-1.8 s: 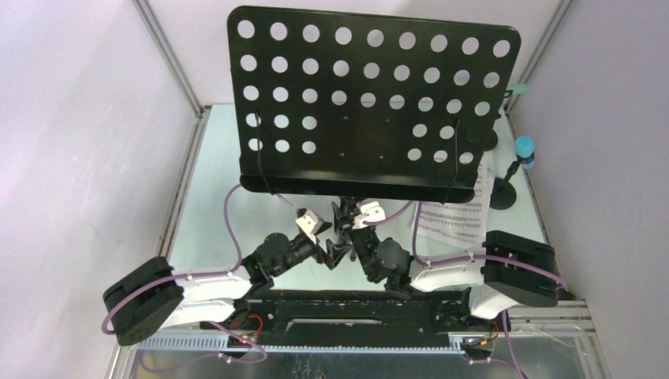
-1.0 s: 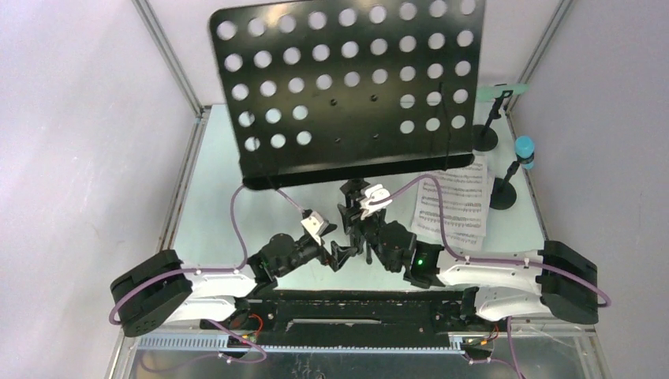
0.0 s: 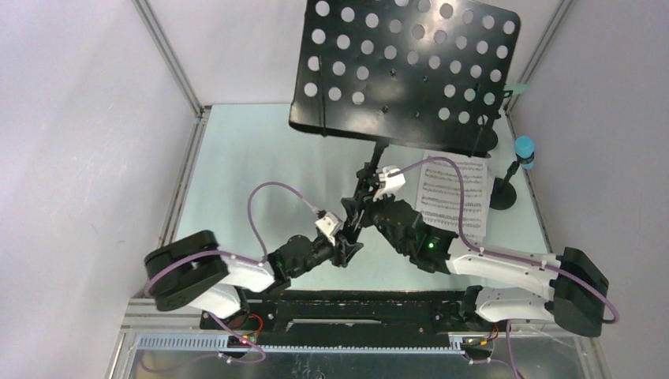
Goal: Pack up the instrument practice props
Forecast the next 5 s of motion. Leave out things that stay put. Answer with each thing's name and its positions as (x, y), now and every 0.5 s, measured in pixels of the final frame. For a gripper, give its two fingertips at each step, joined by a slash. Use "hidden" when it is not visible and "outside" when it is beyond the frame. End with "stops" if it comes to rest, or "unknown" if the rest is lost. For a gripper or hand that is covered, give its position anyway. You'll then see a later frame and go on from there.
black music stand: (397, 96) (362, 113) (349, 136) (352, 156) (349, 163) stops
robot's left gripper: (354, 234)/(363, 243) (335, 235)/(344, 241) (329, 248)/(338, 252) (328, 251)/(337, 254) (324, 244)/(334, 246) (323, 244)/(334, 246) (293, 219)/(320, 223) (267, 208)/(295, 209) (256, 206)/(286, 209) (254, 208)/(284, 211) (261, 209)/(291, 215)
robot's right gripper: (346, 197)/(361, 193) (326, 186)/(341, 183) (324, 198)/(339, 197) (329, 205)/(345, 206) (328, 201)/(344, 202) (334, 195)/(360, 189) (361, 214)/(390, 207) (394, 210)/(426, 207) (482, 153)/(514, 170) (501, 135)/(530, 155) (507, 137)/(534, 155)

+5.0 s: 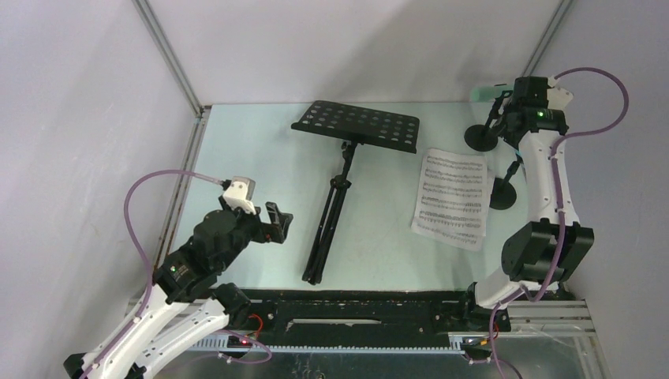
blue toy microphone: (525, 152) (525, 152) hidden hidden hidden (391, 189) (378, 194) (377, 195) (373, 199) stops
black round-base microphone stand: (506, 185) (506, 185) (508, 188) (520, 186) (458, 191) (386, 217) (373, 219) stops
robot's left gripper: (261, 209)/(291, 215) (268, 210)/(294, 216) (270, 210)/(295, 217) (270, 211)/(296, 217) (262, 209)/(291, 217) (284, 206)/(306, 218) (320, 217)/(338, 234) (329, 227)/(347, 246) (349, 220)/(368, 238) (362, 210)/(378, 221) (369, 205)/(378, 211)
robot's right gripper: (507, 137)/(535, 155) (519, 145)/(533, 153) (524, 146)/(540, 154) (545, 136)/(565, 145) (461, 148)/(482, 147) (381, 185)/(396, 175) (362, 195)/(375, 183) (365, 199)/(379, 189) (366, 205)/(381, 196) (371, 214)/(385, 205) (373, 219)/(388, 211)

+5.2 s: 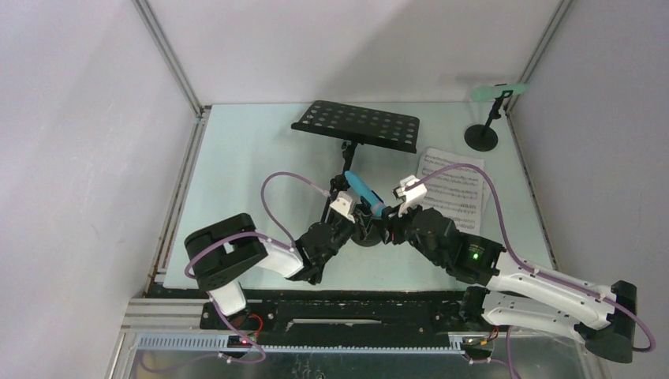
blue toy microphone: (372, 201) (375, 200) (377, 203) (379, 206) (383, 210) (392, 223) (404, 251) (408, 270) (392, 246) (372, 218) (365, 205)
black round-base microphone stand: (369, 221) (371, 223) (372, 224) (373, 224) (375, 226) (380, 230) (376, 222) (357, 198) (323, 196) (280, 211) (269, 199)
robot's left gripper: (372, 205)/(378, 208) (377, 207)/(379, 208) (379, 209)/(381, 210) (380, 209)/(382, 211) (381, 209)/(383, 211) (388, 216)/(390, 218) (394, 214)/(395, 216) (368, 185)/(370, 186) (319, 163)/(322, 164) (275, 204)/(278, 204) (258, 180)/(260, 179)
robot's right gripper: (374, 220)/(388, 212) (375, 224)/(392, 215) (375, 218)/(394, 211) (377, 224)/(390, 219) (379, 229)/(392, 224) (386, 246)/(399, 242) (402, 267)/(414, 262) (414, 293)/(425, 286) (383, 260)/(396, 257) (365, 231)/(377, 229) (365, 219)/(377, 218)

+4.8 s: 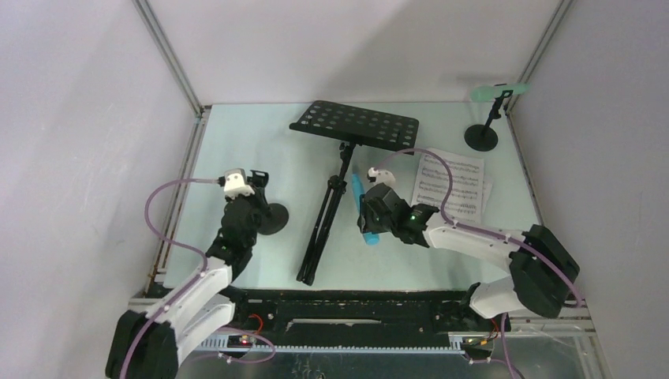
blue toy microphone: (365, 209) (366, 197) (371, 194) (375, 193) (382, 192) (389, 191) (395, 191) stops
black round-base microphone stand: (268, 207) (272, 183) (277, 171) stops
green toy microphone: (499, 92) (499, 92) (499, 92) (499, 92) (499, 92) (499, 92) (499, 92) (499, 92) (499, 92) (504, 92) (521, 88)
black round-base microphone stand: (486, 126) (486, 126) (486, 126) (486, 126) (486, 126) (486, 126) (486, 126) (486, 126) (486, 126) (492, 126) (510, 125)
robot's left gripper: (258, 187)/(260, 187) (265, 162)/(267, 162) (256, 151)/(278, 148) (241, 163)/(265, 152) (255, 199)/(277, 189) (250, 199)/(278, 197) (242, 204)/(272, 204) (242, 205)/(271, 205) (236, 208)/(266, 205) stops
robot's right gripper: (361, 222)/(374, 220) (363, 209)/(375, 208) (364, 207)/(380, 205) (373, 196)/(397, 194) (430, 163)/(454, 170) (494, 125)/(510, 146) (512, 88)/(512, 115) (508, 74)/(504, 102) (487, 80)/(484, 104) (480, 83)/(478, 97) (501, 80)/(500, 94)

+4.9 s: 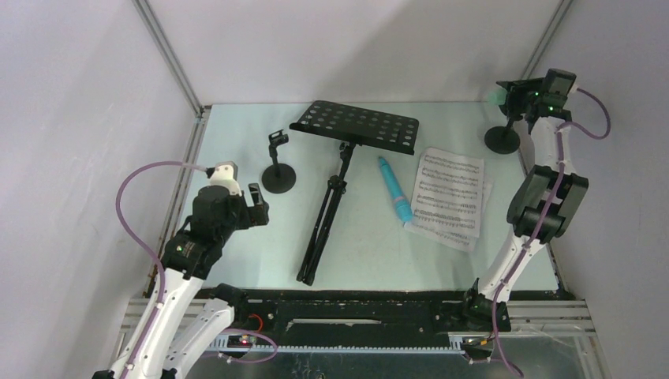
green toy microphone: (520, 91) (519, 77) (466, 109) (416, 160) (373, 203) (361, 215) (369, 214) stops
black round-base microphone stand: (507, 128) (513, 112) (464, 142) (420, 186) (377, 222) (360, 232) stops
robot's left gripper: (237, 208)/(267, 206) (237, 208)/(266, 205) (229, 207)/(261, 203) (234, 207)/(265, 204) (234, 207)/(265, 204) (235, 207)/(266, 204) (236, 206)/(267, 203) (234, 199)/(265, 196) (289, 201)/(316, 208) (311, 206)/(338, 218) (341, 211)/(362, 236)
robot's right gripper: (498, 83)/(497, 97) (494, 69)/(497, 83) (427, 122)/(436, 131) (388, 185)/(399, 187) (355, 232)/(364, 230) (350, 239)/(357, 236) (358, 228)/(374, 222) (371, 226)/(391, 217) (367, 236)/(386, 221) (367, 248)/(382, 236) (373, 245)/(386, 237)

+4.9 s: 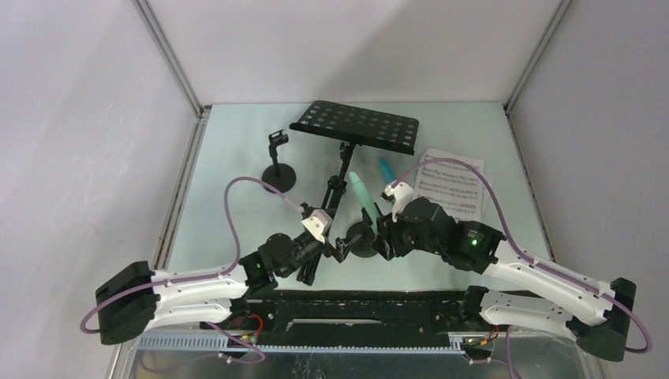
green toy microphone: (373, 216) (373, 217) (373, 217) (375, 218) (377, 219) (380, 221) (387, 231) (398, 249) (405, 261) (392, 235) (384, 210)
black round-base microphone stand: (364, 233) (364, 235) (364, 235) (365, 235) (366, 236) (367, 238) (370, 239) (363, 229) (350, 211) (322, 208) (280, 207)
robot's left gripper: (337, 210)/(359, 233) (353, 216)/(373, 240) (360, 212)/(376, 232) (370, 209)/(380, 227) (376, 215)/(378, 220) (376, 217)/(377, 219) (382, 223)/(383, 225) (366, 195)/(367, 196) (357, 187)/(358, 189) (329, 182)/(331, 183) (258, 175)/(260, 175)
robot's right gripper: (373, 245)/(385, 237) (374, 246)/(386, 238) (374, 248)/(386, 240) (375, 249)/(387, 241) (376, 250)/(389, 242) (378, 252)/(390, 244) (384, 260)/(397, 253) (402, 293)/(413, 284) (406, 291)/(417, 283) (390, 258)/(403, 254) (378, 231)/(391, 227)

